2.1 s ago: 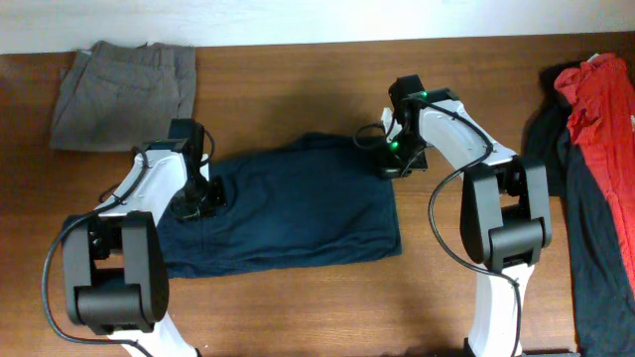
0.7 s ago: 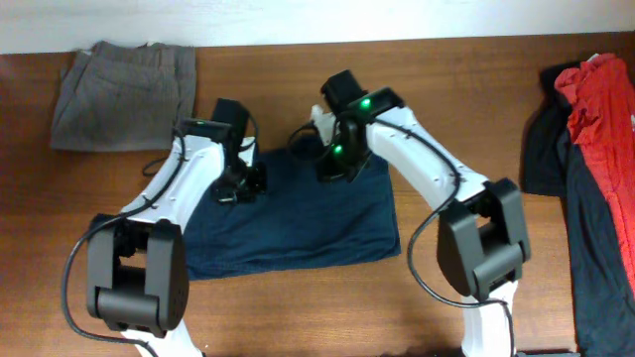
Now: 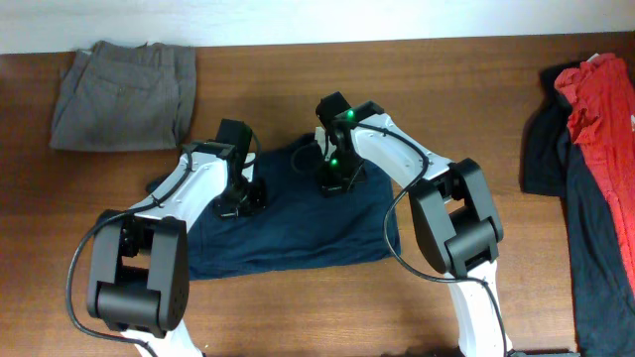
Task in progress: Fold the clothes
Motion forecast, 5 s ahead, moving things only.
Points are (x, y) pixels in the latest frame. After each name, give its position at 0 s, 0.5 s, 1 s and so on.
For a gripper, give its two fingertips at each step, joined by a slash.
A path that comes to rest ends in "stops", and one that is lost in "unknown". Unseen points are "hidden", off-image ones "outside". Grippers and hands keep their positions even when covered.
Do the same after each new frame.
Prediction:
robot's left gripper: (255, 212)/(255, 212) (236, 216)/(236, 216) (220, 220)/(220, 220) (195, 222)/(195, 222) (238, 225)/(238, 225) (248, 244)/(248, 244) (231, 257)/(231, 257) (214, 236)/(216, 235) (155, 216)/(195, 198) (131, 217)/(164, 192) (137, 221)/(164, 200)
robot's right gripper: (326, 195)/(326, 195) (345, 192)/(345, 192) (361, 191)/(361, 191) (395, 188)/(395, 188) (345, 204)/(345, 204) (348, 234)/(348, 234) (387, 226)/(387, 226) (413, 222)/(413, 223) (402, 206)/(447, 209) (420, 195)/(466, 201) (453, 197)/(498, 211)

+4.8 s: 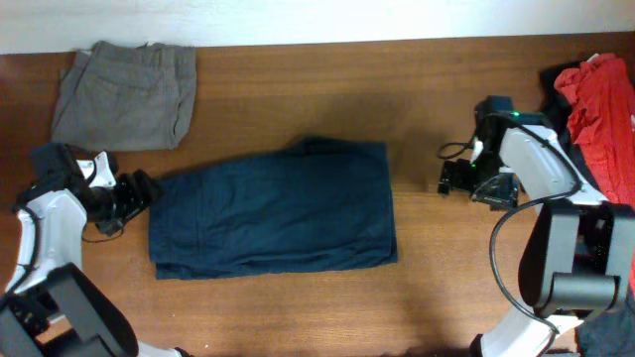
navy blue shorts: (282, 214) (282, 214) (283, 213) (286, 213) (271, 213) (221, 202) (225, 197) (235, 190) (251, 190) (276, 195) (285, 195)
robot's left gripper: (136, 213)/(165, 191) (150, 231)/(173, 211) (167, 227)/(182, 212) (188, 225)/(188, 225) (168, 220)/(169, 220) (121, 192)/(122, 191) (146, 167)/(147, 166) (163, 134)/(164, 134) (184, 137)/(186, 137) (227, 135)/(228, 135) (234, 135)/(235, 135)

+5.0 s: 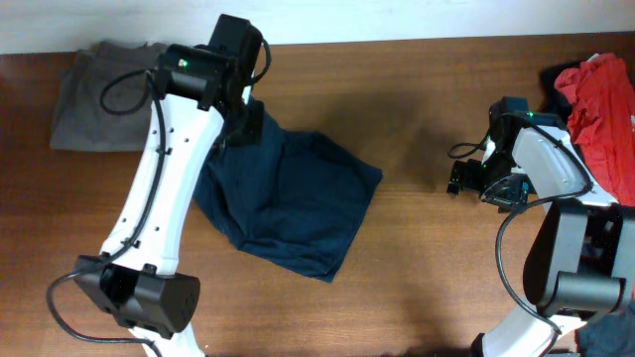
navy blue shorts: (285, 195) (238, 191) (229, 191) (245, 194) (264, 199) (278, 201) (291, 205) (248, 200) (233, 196) (245, 199) (263, 206)
robot's left gripper: (234, 135)/(235, 135) (164, 141)/(166, 141) (155, 143)/(156, 143) (196, 139)/(197, 138) (217, 143)/(218, 143) (238, 144)/(240, 144) (261, 149)/(262, 149) (186, 153)/(187, 153) (144, 159)/(145, 159) (213, 147)/(214, 147) (235, 160)/(236, 160)

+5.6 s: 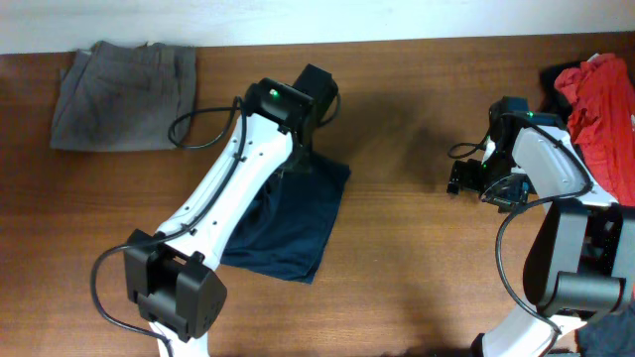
robot's left gripper: (273, 166)/(277, 166) (272, 172)/(312, 175) (278, 167)/(317, 172) (278, 169)/(301, 173) (271, 162)/(289, 165) (248, 153)/(272, 156) (248, 195)/(262, 197) (254, 220)/(258, 220) (276, 155)/(281, 155) (304, 155)/(307, 155) (290, 175)/(295, 175)

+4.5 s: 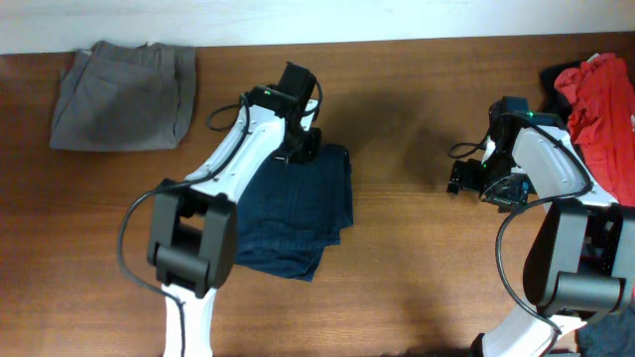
navy blue shorts: (286, 205) (286, 205) (286, 205) (286, 205) (286, 205) (286, 205) (286, 205) (288, 205) (300, 203) (304, 187) (276, 124)
robot's left gripper: (304, 155)/(307, 155) (290, 175)/(295, 175) (259, 201)/(274, 204) (265, 235)/(270, 236) (230, 169)/(271, 173) (218, 163)/(259, 164) (222, 187)/(256, 184) (237, 202)/(267, 196) (261, 208)/(271, 207) (267, 189)/(268, 189) (233, 111)/(235, 112)

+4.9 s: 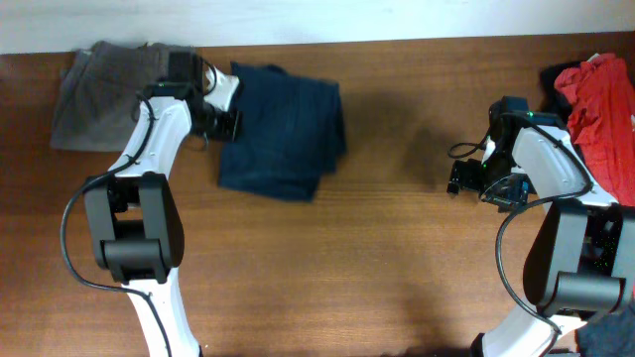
navy blue shorts: (282, 132) (254, 94) (211, 83) (197, 72) (174, 72) (164, 71) (147, 70) (138, 68) (137, 72) (117, 77) (116, 82)
folded grey garment: (125, 98) (125, 98) (125, 98) (125, 98) (125, 98) (125, 98) (125, 98) (124, 98) (124, 98) (106, 101) (106, 101)
robot's left gripper: (239, 126)/(241, 126) (213, 94)/(215, 94) (176, 82)/(178, 83) (168, 71)/(170, 72) (139, 69)/(141, 70) (131, 65)/(133, 65) (108, 67)/(111, 68) (94, 68)/(97, 68) (92, 76)/(94, 76) (59, 83)/(73, 84) (37, 86)/(88, 85)

